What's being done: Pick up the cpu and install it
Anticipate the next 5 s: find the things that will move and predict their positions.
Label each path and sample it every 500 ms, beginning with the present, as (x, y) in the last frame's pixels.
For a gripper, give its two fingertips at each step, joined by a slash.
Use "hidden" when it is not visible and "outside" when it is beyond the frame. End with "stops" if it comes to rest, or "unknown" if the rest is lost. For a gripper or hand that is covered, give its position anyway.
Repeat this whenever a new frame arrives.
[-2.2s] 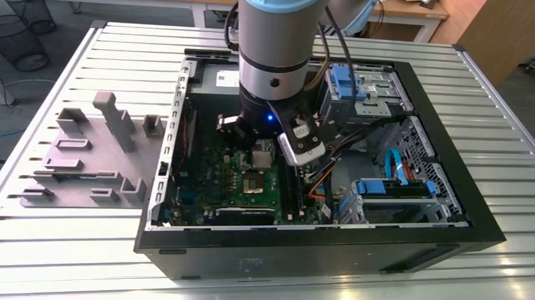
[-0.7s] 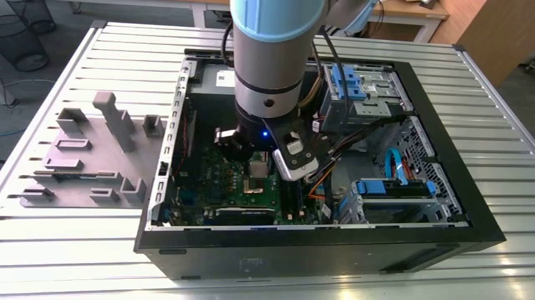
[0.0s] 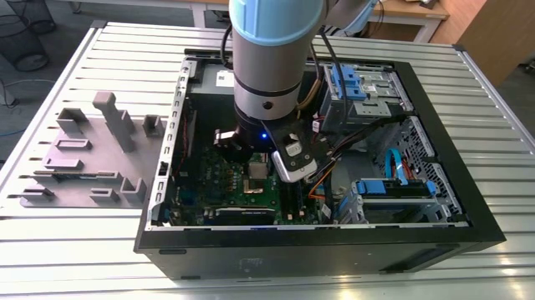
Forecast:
square silver CPU: (257, 170) (257, 170) (257, 171) (257, 172) (255, 174) (253, 176) (251, 178) stops
gripper: (272, 174)/(251, 174) (272, 174)/(251, 174) (272, 176)/(251, 176) (271, 177)/(250, 177) (269, 179)/(248, 179) (268, 181)/(247, 181) (265, 183)/(244, 183) stops

